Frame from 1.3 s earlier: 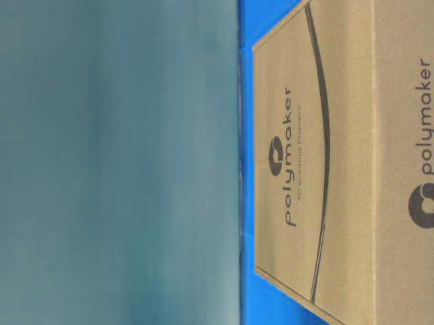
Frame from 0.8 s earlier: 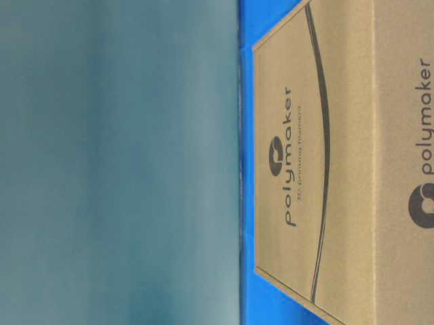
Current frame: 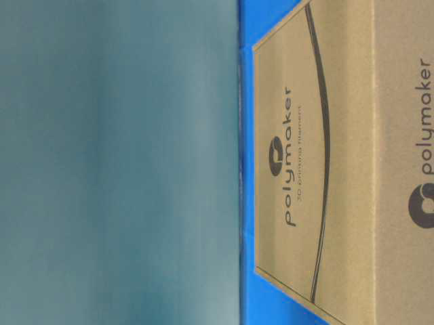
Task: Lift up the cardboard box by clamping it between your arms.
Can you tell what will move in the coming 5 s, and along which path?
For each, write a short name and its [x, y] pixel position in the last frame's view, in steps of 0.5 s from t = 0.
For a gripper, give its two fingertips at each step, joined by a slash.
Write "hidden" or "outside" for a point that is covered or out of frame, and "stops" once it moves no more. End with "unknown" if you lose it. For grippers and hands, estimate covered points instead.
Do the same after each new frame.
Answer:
brown Polymaker cardboard box: [366, 161] [366, 161] [366, 161] [366, 161] [346, 161] [258, 155] [101, 141] [15, 141] [3, 135] [78, 134] [161, 137]
left gripper: outside outside outside [328, 293]/[351, 308] [301, 293]/[322, 309] [217, 296]/[230, 314] [77, 303]/[78, 321] outside outside outside [146, 282]/[153, 304]
right gripper: outside outside outside [327, 17]/[351, 2] [304, 20]/[327, 3] [220, 18]/[234, 3] outside outside outside outside outside

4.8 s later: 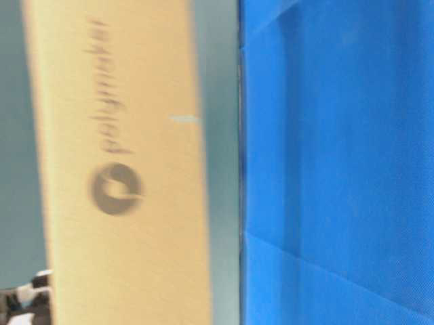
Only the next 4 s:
brown Polymaker cardboard box: [123, 133] [216, 143] [309, 154] [364, 160] stops
left gripper: [115, 279]/[119, 301] [193, 286]/[205, 307] [270, 294]/[292, 313] [316, 300]/[344, 319] [318, 315]/[343, 323] outside outside outside outside

